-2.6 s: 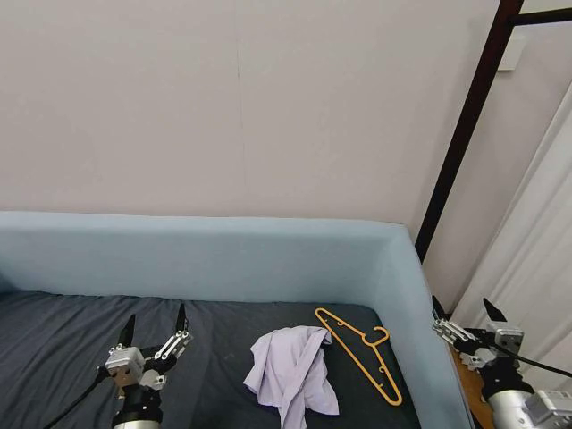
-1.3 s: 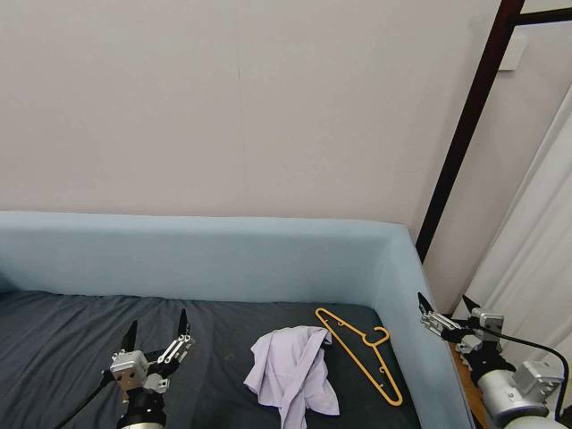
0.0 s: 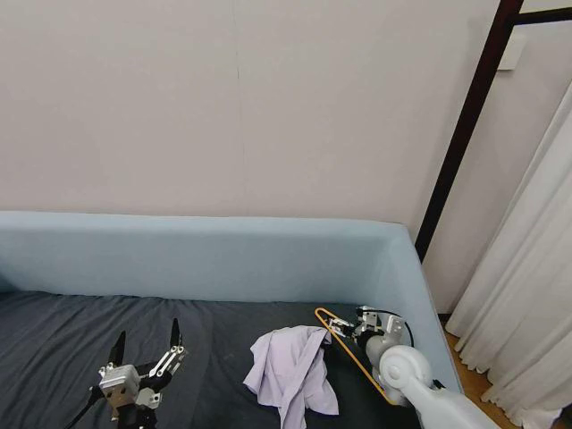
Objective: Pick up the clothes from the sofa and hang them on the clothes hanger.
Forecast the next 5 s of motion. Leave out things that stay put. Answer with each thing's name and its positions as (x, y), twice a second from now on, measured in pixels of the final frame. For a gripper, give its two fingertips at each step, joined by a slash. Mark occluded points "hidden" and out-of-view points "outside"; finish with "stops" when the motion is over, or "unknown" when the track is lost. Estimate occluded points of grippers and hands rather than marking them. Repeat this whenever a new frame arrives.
lavender shirt: (291, 374) (291, 374) (291, 374) (291, 373) (295, 364) (314, 323) (333, 282) (327, 282) (302, 341) (302, 351) (300, 352)
robot's left gripper: (125, 335)/(172, 322) (120, 339)/(168, 326) (121, 342)/(168, 329) (120, 342)/(168, 329) (122, 343)/(169, 330) (123, 340)/(170, 327) (122, 337)/(169, 325) (121, 334)/(167, 321) (100, 331)/(148, 316) (74, 333)/(125, 315) (85, 332)/(135, 315)
robot's right gripper: (357, 324)/(330, 317) (346, 328)/(321, 319) (335, 336)/(311, 325) (321, 336)/(309, 331) (316, 331)/(316, 331) (326, 285)/(325, 285) (330, 212)/(330, 212) (327, 174)/(327, 174) (282, 276)/(282, 276) (256, 329)/(256, 329) (268, 356)/(256, 360)

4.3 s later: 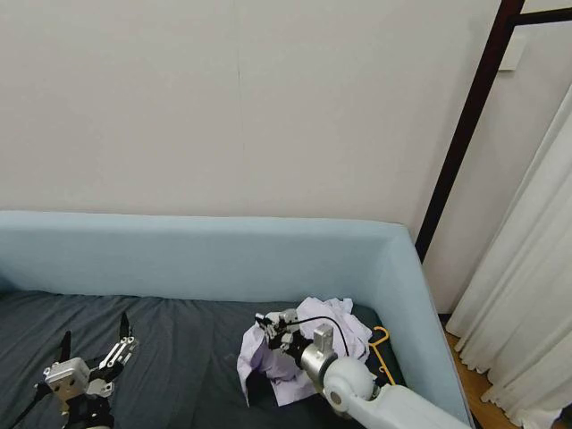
lavender shirt: (304, 350) (300, 352) (300, 352) (299, 352) (299, 352) (299, 352) (299, 352) (299, 352) (295, 347) (288, 333) (282, 325)
robot's left gripper: (70, 334)/(121, 316) (82, 333)/(132, 315) (85, 330)/(134, 312) (105, 335)/(153, 324) (112, 346)/(159, 336) (103, 346)/(152, 335) (102, 346)/(151, 334) (103, 346)/(152, 335) (102, 348)/(151, 336) (104, 344)/(152, 332) (106, 341)/(154, 329)
robot's right gripper: (259, 316)/(259, 316) (261, 346)/(255, 348) (278, 348)/(257, 355) (324, 298)/(297, 299) (355, 308)/(329, 311) (360, 311)/(336, 316) (363, 315)/(339, 323) (359, 316)/(347, 321) (356, 318)/(355, 318) (345, 279)/(345, 279) (338, 158)/(338, 158)

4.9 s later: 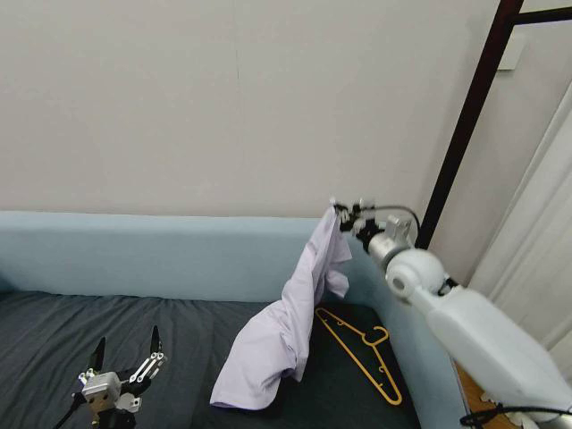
lavender shirt: (282, 322) (283, 340) (285, 359) (287, 377) stops
robot's left gripper: (105, 341)/(153, 329) (105, 340)/(152, 328) (109, 337)/(155, 325) (110, 337)/(156, 325) (106, 340)/(151, 329) (98, 348)/(143, 336) stops
robot's right gripper: (336, 192)/(336, 192) (339, 47)/(339, 47) (327, 244)/(327, 244) (344, 384)/(344, 384) (368, 408)/(368, 408) (349, 409)/(345, 419) (323, 383)/(316, 413) (349, 359)/(325, 369) (344, 364)/(332, 367) (347, 369)/(341, 370) (356, 372)/(335, 376)

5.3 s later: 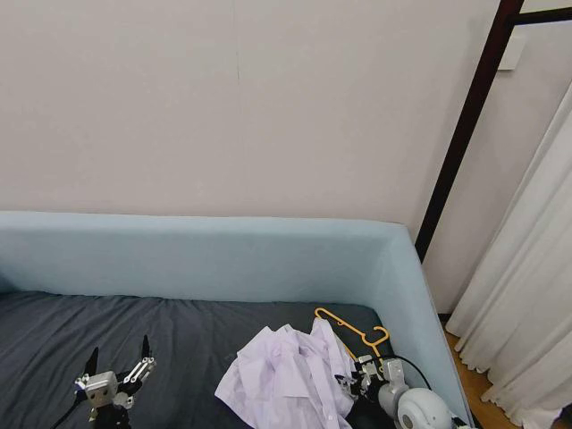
lavender shirt: (289, 381) (289, 381) (290, 380) (289, 381) (289, 381) (289, 381) (289, 380) (298, 359) (341, 255) (332, 302) (322, 342)
robot's right gripper: (350, 373)/(337, 376) (347, 366)/(337, 369) (347, 350)/(324, 358) (346, 354)/(322, 359) (347, 363)/(335, 366) (344, 371)/(334, 373) (339, 372)/(339, 372) (346, 267)/(346, 267) (386, 126)/(386, 126) (341, 170)/(341, 171) (302, 307)/(302, 307)

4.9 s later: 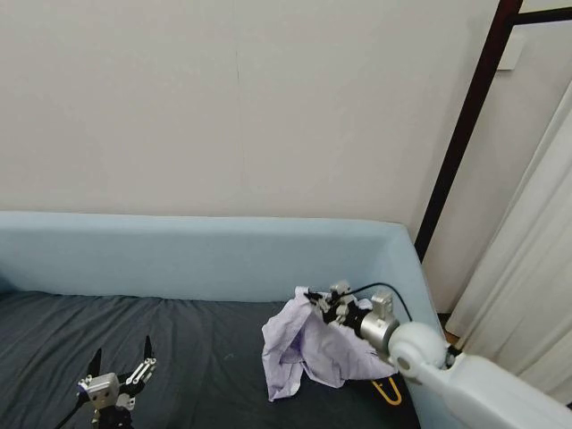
lavender shirt: (322, 342) (324, 343) (322, 344) (321, 344) (321, 344) (321, 344) (322, 344) (322, 344) (316, 342) (292, 327) (268, 312)
robot's left gripper: (100, 351)/(144, 338) (129, 371)/(171, 365) (155, 375)/(195, 375) (190, 369)/(224, 379) (229, 380)/(256, 401) (238, 380)/(267, 393) (249, 377)/(274, 384) (253, 375)/(261, 377) (238, 343)/(238, 343) (224, 233)/(224, 233) (217, 215)/(217, 215)
robot's right gripper: (307, 292)/(307, 292) (278, 342)/(277, 342) (283, 352)/(271, 356) (319, 282)/(292, 288) (345, 261)/(317, 266) (347, 268)/(319, 274) (349, 272)/(321, 277) (352, 274)/(324, 279) (360, 276)/(331, 279) (356, 271)/(329, 272) (323, 282)/(297, 283)

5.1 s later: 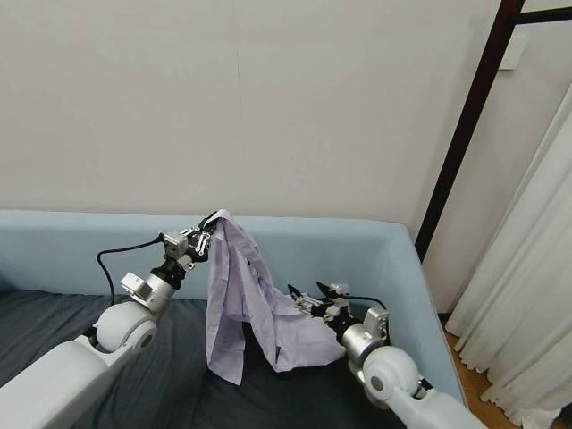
lavender shirt: (264, 309) (266, 309) (265, 307) (263, 306) (264, 300) (276, 271) (296, 259) (299, 269) (294, 267) (289, 266) (285, 256)
robot's left gripper: (217, 214)/(217, 214) (210, 217)/(210, 217) (206, 211)/(206, 211) (206, 209)/(206, 210) (204, 215)/(204, 215) (204, 196)/(204, 196) (190, 154)/(190, 154) (216, 183)/(216, 183) (187, 163)/(187, 163) (196, 166)/(196, 166) (172, 140)/(173, 140)
robot's right gripper: (313, 286)/(288, 288) (288, 290)/(262, 290) (277, 306)/(255, 309) (271, 302)/(263, 303) (298, 289)/(298, 289) (341, 228)/(341, 228) (408, 190)/(408, 190) (386, 200)/(386, 200) (402, 176)/(402, 176) (379, 198)/(379, 198) (388, 116)/(388, 116)

